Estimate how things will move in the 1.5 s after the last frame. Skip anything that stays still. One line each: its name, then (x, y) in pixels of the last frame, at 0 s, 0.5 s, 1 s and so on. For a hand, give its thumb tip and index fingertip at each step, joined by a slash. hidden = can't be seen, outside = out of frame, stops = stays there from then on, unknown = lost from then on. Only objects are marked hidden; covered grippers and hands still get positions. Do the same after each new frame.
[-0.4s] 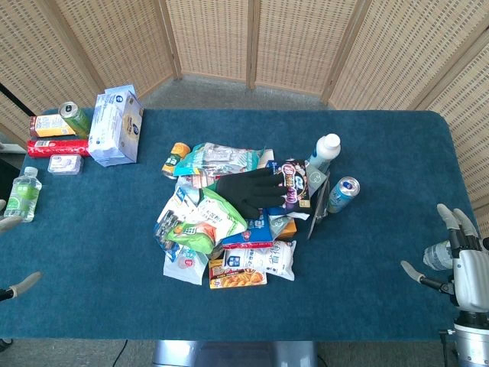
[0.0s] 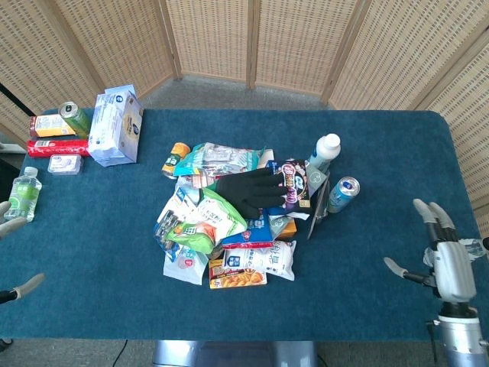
right robot hand: (385, 259)/(415, 200) (325, 243)/(332, 181) (288, 235)/(287, 177) (283, 225)/(287, 169)

